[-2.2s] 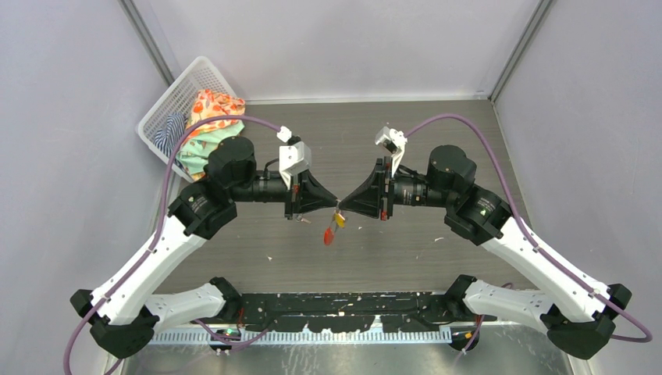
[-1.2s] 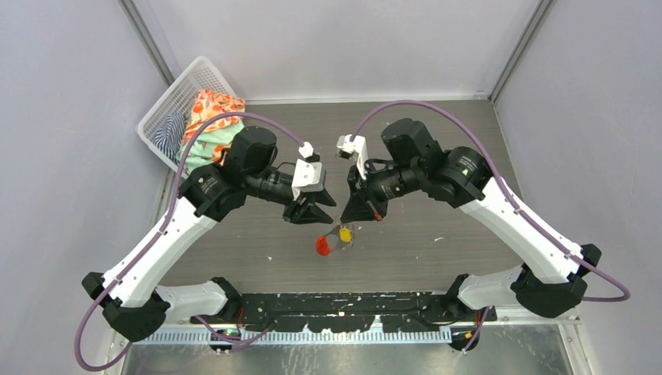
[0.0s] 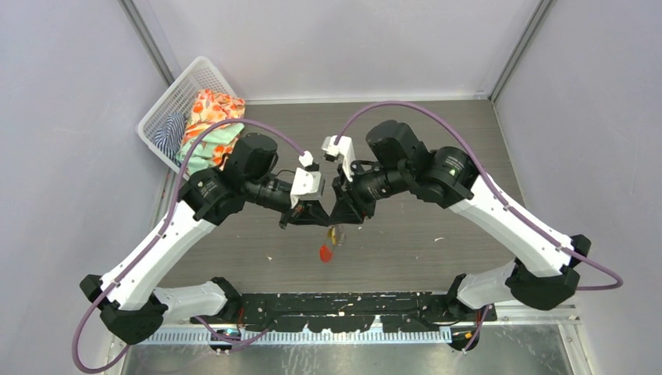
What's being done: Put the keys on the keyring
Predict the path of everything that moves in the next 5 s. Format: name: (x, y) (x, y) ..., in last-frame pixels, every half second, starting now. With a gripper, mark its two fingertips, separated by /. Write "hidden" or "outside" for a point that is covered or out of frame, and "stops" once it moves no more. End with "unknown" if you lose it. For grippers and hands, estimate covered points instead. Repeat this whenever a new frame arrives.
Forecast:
metal keyring holder with red handle: (330, 242) (336, 225) (343, 222) (341, 219) (337, 210) (333, 204) (334, 205) (330, 207) (327, 201) (328, 195) (330, 191)
key with yellow tag: (333, 234) (341, 221) (347, 217) (345, 210) (342, 204) (339, 201) (338, 205) (339, 208) (343, 204) (342, 197) (339, 189)
robot's left gripper: (331, 222)/(331, 223) (340, 199)/(340, 200) (342, 199)/(342, 200) (338, 198)/(339, 212) (332, 196)/(339, 228) (329, 202)/(335, 227) (328, 204)/(332, 217) (326, 207)/(326, 208) (323, 197)/(323, 199) (325, 193)/(326, 194) (327, 193)/(328, 194)
robot's right gripper: (331, 220)/(333, 214) (349, 209)/(353, 200) (343, 199)/(345, 195) (342, 194)/(342, 194) (345, 190)/(345, 190) (341, 186)/(341, 186) (341, 185)/(341, 185) (340, 189)/(340, 189) (338, 192)/(349, 187) (342, 198)/(356, 191) (340, 193)/(345, 190)

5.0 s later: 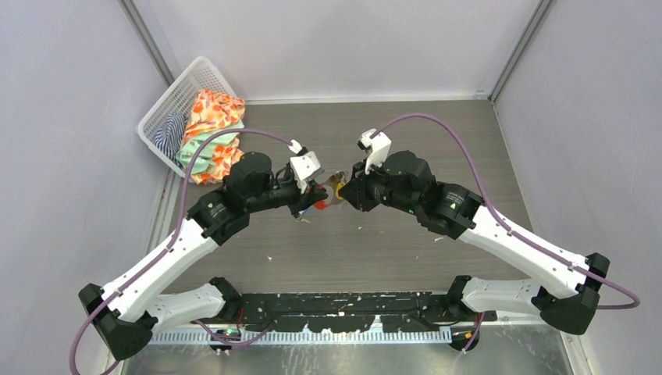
metal keyring holder with red handle: (330, 191) (334, 196) (341, 213) (336, 211) (329, 192) (326, 182) (323, 185) (323, 196) (329, 219) (338, 222) (343, 218)
key with yellow tag: (339, 189) (345, 190) (348, 207) (344, 200) (339, 179) (336, 169) (334, 171) (333, 173) (343, 228) hidden hidden
robot's left gripper: (327, 193)/(328, 194) (329, 198)/(329, 199) (338, 212)/(338, 213) (333, 192)/(336, 221) (321, 185)/(319, 227) (326, 202)/(320, 225) (327, 195)/(326, 203) (323, 205)/(323, 206) (329, 221)/(329, 223) (342, 216)/(341, 218) (344, 207)/(344, 209)
robot's right gripper: (341, 191)/(343, 190) (352, 201)/(369, 186) (349, 226)/(357, 212) (347, 220)/(347, 220) (332, 201)/(333, 201) (330, 187)/(331, 188) (329, 192)/(330, 193) (331, 191)/(338, 195) (364, 215)/(371, 192) (359, 226)/(356, 199) (350, 211)/(349, 208)

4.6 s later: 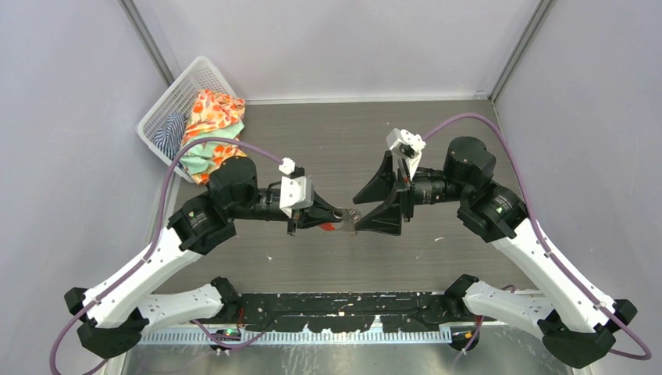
key with yellow tag: hidden hidden (354, 241) (354, 248) (355, 246) (356, 244) (358, 242) (361, 255) (360, 255) (362, 246) (361, 248)
robot's left gripper: (342, 215)/(342, 217) (343, 207)/(343, 209) (342, 204)/(342, 206) (339, 204)/(340, 206) (340, 201)/(340, 203) (335, 178)/(339, 206) (338, 189)/(338, 220) (337, 178)/(340, 197) (336, 177)/(338, 189) (333, 180)/(334, 184) (333, 185)/(334, 188)
robot's right gripper: (355, 225)/(353, 200) (349, 209)/(349, 208) (352, 214)/(351, 204) (353, 212)/(352, 208) (348, 209)/(348, 197) (348, 202)/(348, 202) stops

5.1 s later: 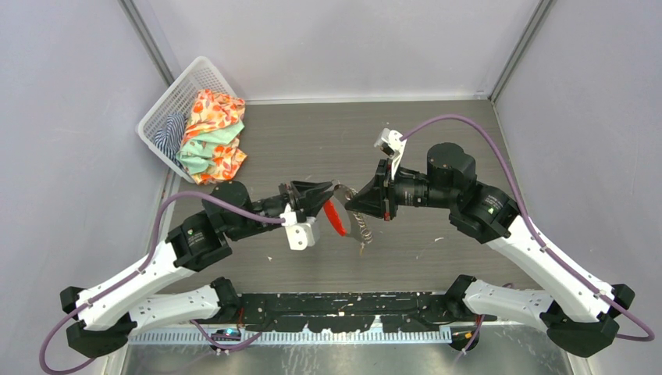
key with yellow tag: (361, 250) (361, 243) (363, 245) (361, 257) (360, 255) (359, 256) (359, 261) (362, 263) (363, 264) (366, 255) (366, 253)
robot's left gripper: (332, 184)/(334, 192) (332, 185)/(334, 199) (334, 188)/(335, 196) (334, 189)/(336, 195) (332, 183)/(335, 196) (333, 188)/(334, 196) (332, 188)/(334, 197) (330, 185)/(333, 204) (332, 191)/(334, 206) (332, 193)/(333, 204) (333, 197)/(333, 199)

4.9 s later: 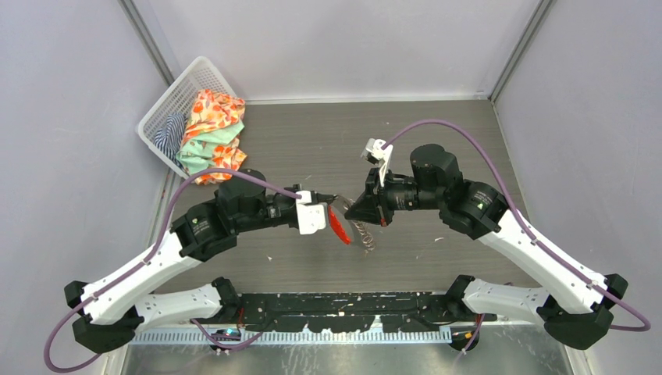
metal keyring holder with red handle: (350, 223) (347, 223) (346, 226) (307, 284) (289, 306) (286, 310) (289, 300) (316, 265) (331, 248) stops
key with yellow tag: (366, 252) (365, 256) (362, 259) (329, 265) (308, 274) hidden (317, 279) hidden hidden hidden hidden
robot's left gripper: (333, 197)/(333, 199) (331, 193)/(331, 194) (329, 205)/(329, 206) (331, 207)/(331, 208) (311, 193)/(313, 210) (249, 150)/(271, 170) (252, 151)/(274, 174) (256, 151)/(278, 177) (262, 158)/(282, 188) (274, 197)/(280, 232) (308, 246)/(293, 268)
robot's right gripper: (347, 214)/(347, 214) (347, 215)/(347, 215) (344, 218)/(345, 217) (345, 226)/(350, 209) (339, 251)/(348, 231) (298, 286)/(302, 265) (301, 267)/(301, 267) (348, 235)/(349, 235) (332, 247)/(345, 228) (328, 269)/(334, 251) (333, 237)/(342, 229)

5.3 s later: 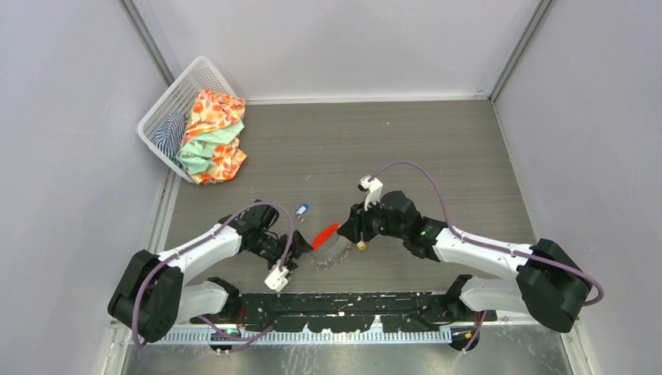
metal keyring holder with red handle: (332, 247) (332, 247) (331, 247) (331, 247) (331, 248) (332, 246) (334, 240) (339, 235) (343, 237) (352, 237) (350, 243)
key with yellow tag: (361, 246) (361, 246) (361, 246) hidden hidden hidden hidden (350, 240) (347, 243) (351, 240) (338, 263)
robot's left gripper: (312, 251)/(298, 267) (318, 253)/(307, 264) (316, 260)/(311, 266) (315, 263)/(313, 265) (320, 269)/(318, 271) (322, 269)/(321, 269) (333, 243)/(333, 243) (338, 232)/(338, 233) (345, 218)/(344, 218) (349, 215)/(349, 216) (348, 223)/(348, 223)
robot's right gripper: (339, 231)/(347, 226) (339, 236)/(344, 233) (339, 237)/(343, 235) (339, 238)/(342, 237) (340, 242)/(343, 241) (341, 243)/(344, 242) (347, 226)/(353, 220) (355, 235)/(360, 219) (363, 232)/(364, 210) (361, 230)/(364, 206) (352, 216)/(357, 198)

